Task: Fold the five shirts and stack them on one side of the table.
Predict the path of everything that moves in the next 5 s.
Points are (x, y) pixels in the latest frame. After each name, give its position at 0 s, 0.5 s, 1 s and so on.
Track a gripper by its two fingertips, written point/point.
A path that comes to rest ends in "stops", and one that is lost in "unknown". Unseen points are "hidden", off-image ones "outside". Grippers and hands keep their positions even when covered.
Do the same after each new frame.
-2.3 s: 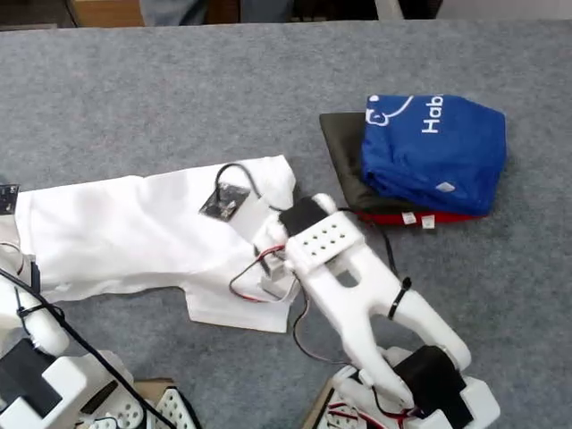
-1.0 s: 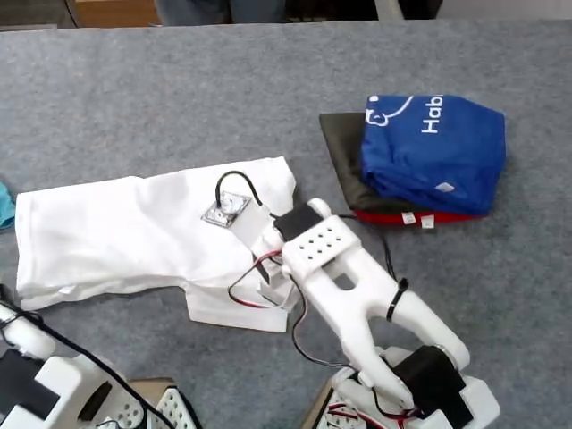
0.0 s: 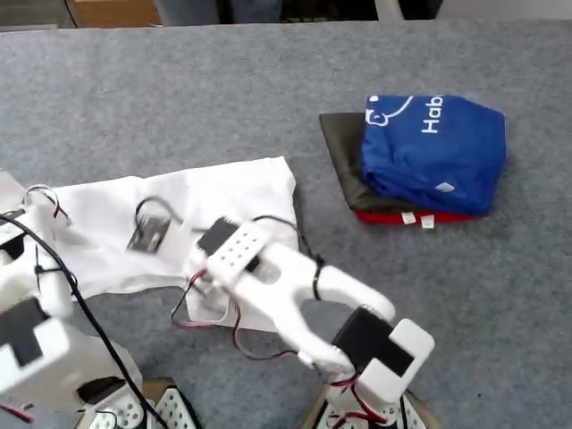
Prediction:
left gripper: (65, 231)/(57, 237) (62, 226)/(54, 233) (61, 223)/(53, 231) (61, 223)/(53, 231) (61, 223)/(53, 231) (59, 221)/(51, 228) (57, 221)/(49, 228) (52, 222)/(44, 229) (45, 224)/(37, 231) (36, 226)/(28, 234) (36, 226)/(28, 233)
right gripper: (212, 282)/(215, 291) (205, 293)/(208, 302) (206, 287)/(209, 296) (232, 249)/(239, 256) (266, 201)/(273, 199) (274, 179)/(283, 175) (272, 170)/(280, 166) (257, 169)/(266, 165) (240, 181)/(249, 180) (240, 250)/(244, 259) (236, 298)/(238, 317)

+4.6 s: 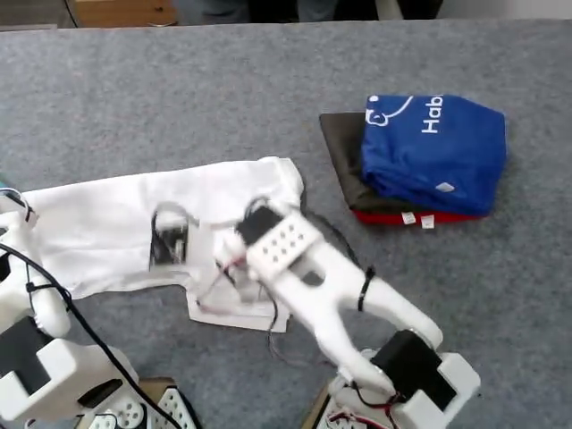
white shirt: (171, 239) (171, 239) (171, 239) (170, 239) (166, 232) (163, 227) stops
right gripper: (245, 269)/(248, 279) (234, 306)/(236, 326) (231, 307)/(231, 318) (226, 290)/(227, 299) (217, 241)/(219, 250) (206, 203)/(208, 212) (204, 189)/(207, 202) (212, 194)/(214, 210) (206, 218)/(206, 227) (217, 188)/(215, 198) (186, 225)/(185, 235)

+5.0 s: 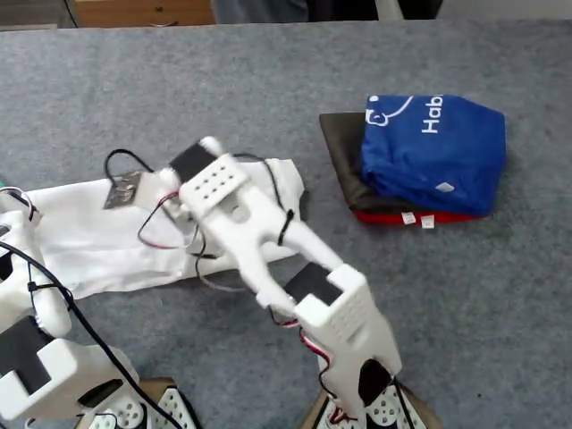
white shirt: (162, 226) (162, 226) (162, 226) (162, 226) (156, 228) (161, 226) (195, 224) (211, 222) (224, 220) stops
left gripper: (36, 226)/(28, 233) (36, 226)/(28, 233) (32, 220)/(23, 227) (44, 242)/(13, 252) (36, 250)/(27, 254) (56, 219)/(47, 223) (181, 209)/(173, 209) (228, 214)/(219, 214) (248, 219)/(239, 219) (167, 223)/(159, 226) (86, 228)/(78, 234)
right gripper: (186, 225)/(185, 235) (176, 223)/(175, 232) (224, 165)/(221, 175) (247, 189)/(242, 199) (257, 195)/(253, 205) (280, 185)/(274, 194) (370, 168)/(379, 162) (401, 169)/(410, 163) (411, 172)/(420, 167) (336, 184)/(345, 180) (260, 197)/(269, 192)

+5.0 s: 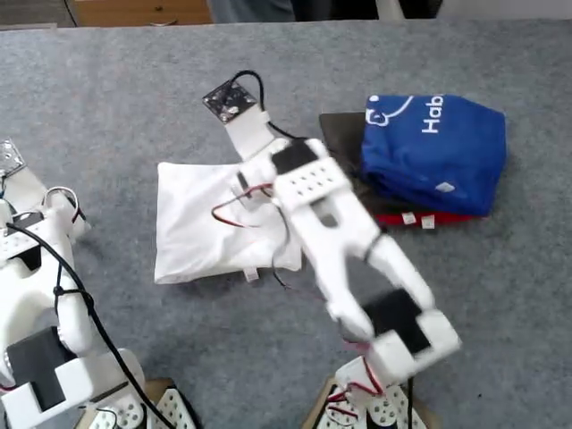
left gripper: (86, 228)/(78, 234) (86, 228)/(78, 234) (86, 228)/(78, 234) (95, 219)/(87, 225) (130, 206)/(122, 211) (159, 201)/(150, 206) (156, 190)/(148, 195) (176, 194)/(168, 197) (167, 187)/(159, 191) (159, 181)/(151, 184) (132, 188)/(124, 193)
right gripper: (260, 197)/(269, 192) (236, 182)/(245, 178) (271, 201)/(281, 197) (283, 215)/(293, 212) (276, 219)/(285, 215) (291, 215)/(300, 211) (300, 209)/(310, 205) (295, 228)/(305, 227) (275, 249)/(287, 248) (274, 234)/(295, 235) (248, 233)/(275, 235)

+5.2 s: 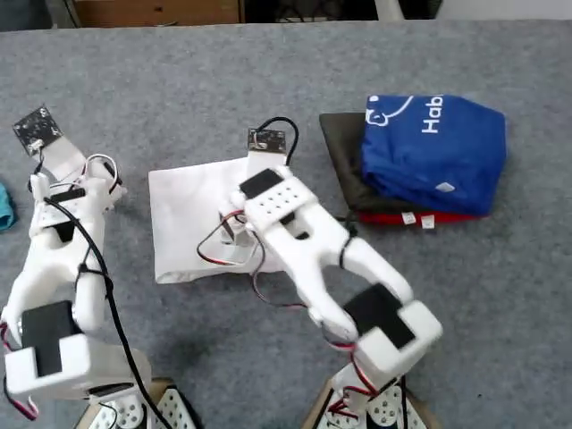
white shirt: (223, 218) (223, 216) (223, 215) (223, 214) (223, 214) (223, 213) (223, 211) (222, 207) (221, 204) (279, 177) (351, 145)
left gripper: (119, 195)/(111, 201) (111, 190)/(103, 196) (125, 179)/(104, 189) (142, 169)/(108, 183) (153, 172)/(117, 184) (164, 175)/(126, 186) (167, 175)/(135, 184) (166, 172)/(145, 179) (165, 169)/(154, 174) (215, 149)/(206, 153) (278, 125)/(269, 128)
right gripper: (234, 237)/(263, 240) (234, 238)/(263, 240) (240, 238)/(259, 239) (246, 237)/(256, 239) (246, 237)/(256, 239) (246, 237)/(256, 239) (247, 232)/(257, 234) (248, 225)/(258, 227) (250, 218)/(260, 220) (307, 199)/(317, 202) (378, 177)/(388, 181)

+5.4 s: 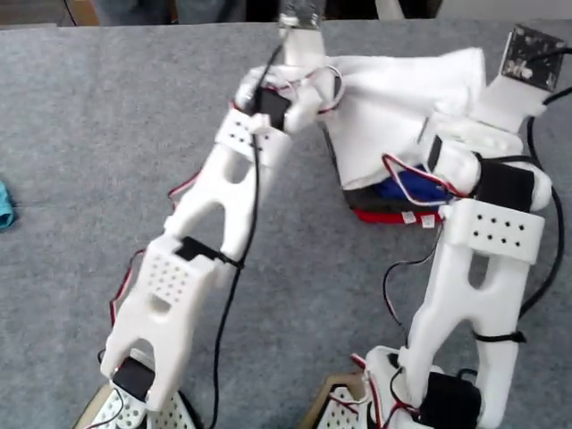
white shirt: (409, 120) (421, 148) (429, 166) stops
left gripper: (328, 105)/(319, 108) (351, 114)/(324, 120) (332, 110)/(295, 119) (224, 100)/(189, 113) outside outside outside outside outside outside (120, 177)/(105, 184)
right gripper: (435, 160)/(444, 164) (446, 180)/(455, 185) (453, 189)/(466, 195) (454, 177)/(474, 188) (448, 164)/(471, 176) (445, 142)/(465, 150) (428, 144)/(442, 147) (428, 144)/(442, 147) (414, 144)/(427, 147) (399, 145)/(413, 146) (388, 145)/(401, 146)

